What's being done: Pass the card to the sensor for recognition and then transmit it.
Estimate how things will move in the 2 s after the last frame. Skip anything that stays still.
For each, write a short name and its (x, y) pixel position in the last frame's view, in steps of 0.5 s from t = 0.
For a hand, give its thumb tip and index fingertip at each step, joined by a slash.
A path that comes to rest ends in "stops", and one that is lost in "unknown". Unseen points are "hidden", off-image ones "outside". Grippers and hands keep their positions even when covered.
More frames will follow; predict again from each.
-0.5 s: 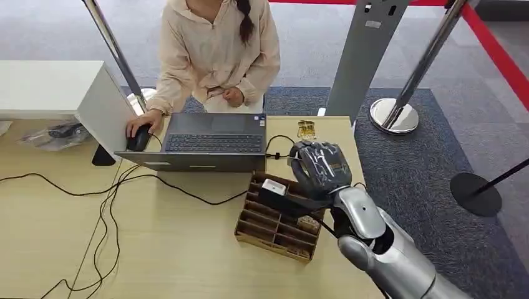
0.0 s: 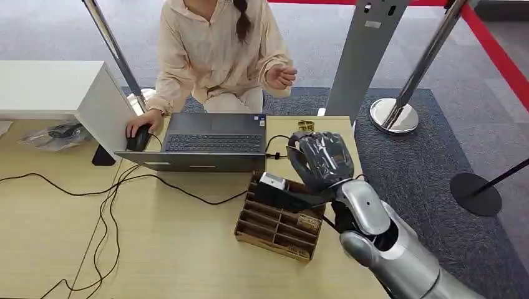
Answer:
thin card: hidden (291, 120) (277, 111) (290, 115) (304, 120)
robot hand: (291, 149)/(295, 136) (292, 121)/(292, 106) (287, 110)/(285, 94) (322, 108)/(319, 69) (358, 106)/(353, 45)
human hand on the right: (293, 71)/(295, 77) (281, 122)/(286, 134) (275, 107)/(268, 117) (287, 112)/(286, 119) (299, 117)/(305, 121)

